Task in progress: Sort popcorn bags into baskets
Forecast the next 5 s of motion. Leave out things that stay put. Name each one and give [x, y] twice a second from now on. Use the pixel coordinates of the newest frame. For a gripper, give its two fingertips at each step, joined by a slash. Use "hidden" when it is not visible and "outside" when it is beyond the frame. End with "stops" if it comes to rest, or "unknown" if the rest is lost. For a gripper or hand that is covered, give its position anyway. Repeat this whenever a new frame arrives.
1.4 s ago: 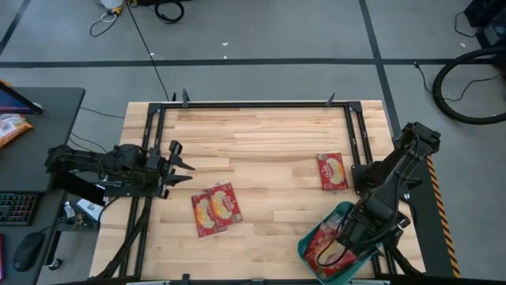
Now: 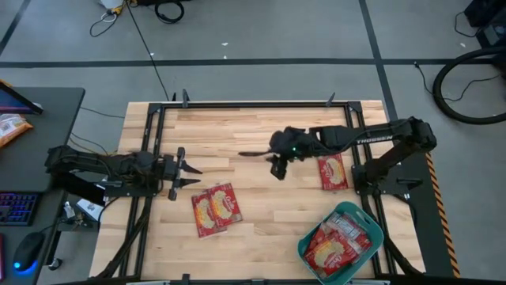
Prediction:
red popcorn bag: [224, 204] [224, 204] [224, 204] [224, 204] [224, 204] [224, 204] [226, 204] [229, 202] [232, 201] [246, 202] [265, 202]
robot's left gripper: [202, 174]/[200, 181] [202, 173]/[201, 179] [207, 175]/[207, 180] [212, 177]/[213, 181] [214, 188]/[215, 192] [215, 198]/[212, 205] [216, 198]/[210, 205] [217, 202]/[215, 204] [220, 201]/[219, 201] [231, 195]/[231, 195] [252, 191]/[252, 191]
robot's right gripper: [265, 160]/[269, 152] [252, 142]/[256, 134] [249, 169]/[251, 160] [245, 178]/[246, 169] [245, 179]/[245, 170] [240, 178]/[242, 169] [240, 180]/[241, 171] [240, 179]/[241, 171] [240, 180]/[241, 171] [252, 178]/[254, 169] [282, 168]/[287, 159]

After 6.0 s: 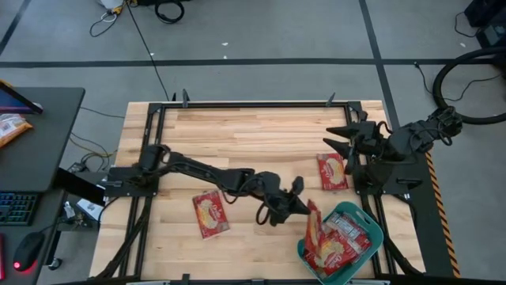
red popcorn bag: [313, 229] [322, 241] [330, 250] stops
robot's left gripper: [308, 212]/[308, 212] [324, 225]/[324, 225] [330, 232]/[330, 232] [328, 230]/[328, 230] [323, 223]/[318, 228] [268, 206]/[265, 209] [208, 208]/[207, 212] [189, 211]/[188, 215] [182, 209]/[181, 213] [185, 199]/[185, 201] [194, 192]/[194, 193]
robot's right gripper: [322, 139]/[325, 129] [321, 141]/[324, 131] [320, 142]/[323, 133] [317, 144]/[320, 135] [317, 145]/[320, 135] [316, 145]/[319, 136] [314, 147]/[317, 137] [313, 148]/[316, 138] [303, 139]/[307, 130] [273, 130]/[277, 121] [265, 124]/[268, 115]

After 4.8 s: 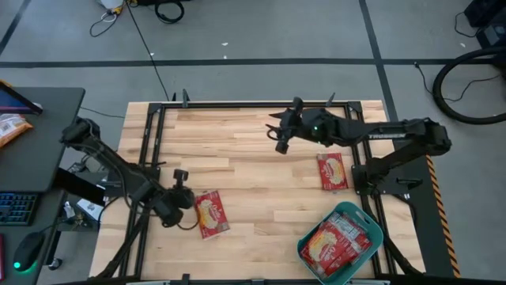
red popcorn bag: [210, 215] [210, 215] [210, 215] [210, 215] [210, 215] [211, 214] [219, 207] [232, 196] [237, 193] stops
robot's left gripper: [193, 195]/[192, 196] [196, 191]/[195, 194] [197, 186]/[199, 191] [204, 194]/[205, 199] [198, 206]/[195, 210] [199, 203]/[195, 206] [203, 205]/[202, 205] [216, 190]/[216, 190] [226, 186]/[226, 186] [226, 194]/[220, 201] [225, 193]/[222, 197]
robot's right gripper: [265, 125]/[269, 116] [262, 124]/[264, 114] [261, 134]/[263, 125] [261, 149]/[262, 140] [262, 152]/[262, 142] [262, 153]/[262, 144] [262, 155]/[263, 146] [251, 179]/[250, 169] [248, 200]/[247, 182] [250, 201]/[251, 185] [249, 201]/[251, 186]

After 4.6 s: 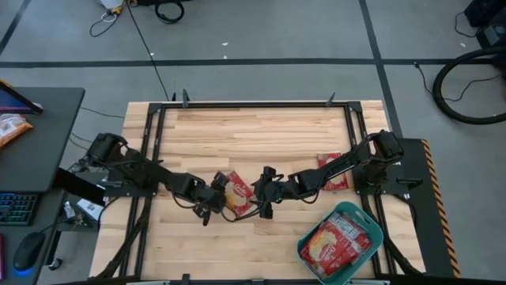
red popcorn bag: [236, 193] [240, 192] [244, 191] [247, 190] [259, 195] [303, 206] [326, 236] [329, 244] [328, 247] stops
robot's left gripper: [226, 192]/[220, 200] [224, 194]/[223, 196] [225, 189]/[225, 189] [233, 188]/[233, 188] [240, 182]/[239, 187] [237, 175]/[235, 182] [236, 176]/[235, 182] [237, 170]/[236, 176] [236, 170]/[235, 177] [232, 161]/[230, 167] [224, 147]/[224, 154]
robot's right gripper: [250, 201]/[252, 185] [249, 202]/[251, 186] [249, 208]/[249, 192] [249, 194]/[249, 180] [262, 194]/[261, 192] [310, 209]/[310, 207] [340, 240]/[341, 238] [346, 258]/[350, 256] [360, 244]/[366, 243] [329, 206]/[332, 203] [309, 186]/[312, 183]

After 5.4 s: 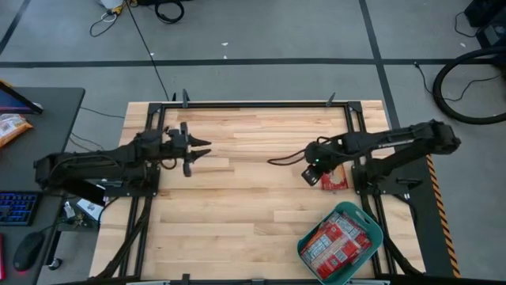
red popcorn bag: [332, 172] [332, 172] [332, 172] [332, 172] [332, 172] [332, 172] [312, 168] [288, 163] [281, 160] stops
robot's right gripper: [307, 175]/[311, 171] [326, 168]/[332, 164] [336, 161]/[342, 158] [335, 160]/[341, 158] [333, 161]/[339, 159] [333, 159]/[339, 157] [316, 166]/[321, 164] [264, 160]/[266, 155] [256, 169]/[258, 163] [258, 167]/[263, 154] [266, 167]/[269, 159]

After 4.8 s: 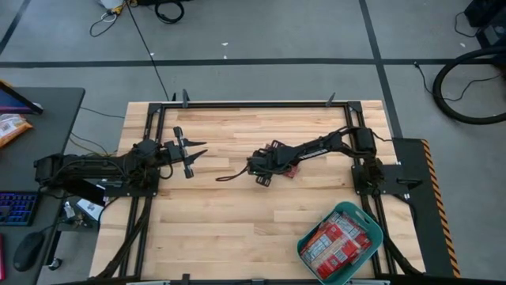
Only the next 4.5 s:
red popcorn bag: [281, 159] [281, 158] [286, 160] [304, 170] [325, 182] [337, 215] [346, 241] [348, 245] [349, 248] [350, 249]
robot's left gripper: [207, 143]/[208, 149] [207, 143]/[208, 149] [207, 143]/[208, 149] [207, 143]/[209, 150] [205, 138]/[207, 144] [202, 132]/[204, 137] stops
robot's right gripper: [265, 167]/[270, 155] [267, 164]/[267, 163] [268, 161]/[269, 160] [275, 169]/[275, 167] [309, 188]/[309, 186] [333, 228]/[332, 226] [338, 260]/[337, 259] [349, 273]/[345, 264] [342, 245]/[338, 231] [329, 200]/[327, 188]

